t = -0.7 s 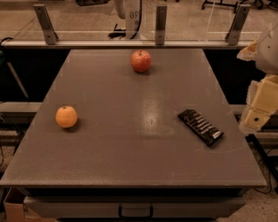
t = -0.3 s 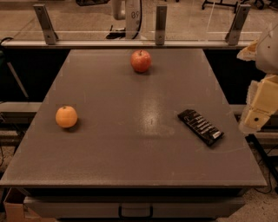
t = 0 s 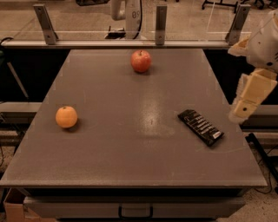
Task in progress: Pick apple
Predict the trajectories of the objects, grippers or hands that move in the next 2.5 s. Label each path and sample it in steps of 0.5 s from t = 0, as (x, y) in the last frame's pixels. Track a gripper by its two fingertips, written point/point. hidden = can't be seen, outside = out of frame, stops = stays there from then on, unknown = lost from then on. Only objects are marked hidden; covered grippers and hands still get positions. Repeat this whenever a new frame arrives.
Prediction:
robot gripper: (234, 120)/(229, 51) (197, 98)/(201, 42) (165, 82)/(176, 37) (143, 72)/(158, 38) (136, 72)/(149, 47) (132, 72)/(144, 54)

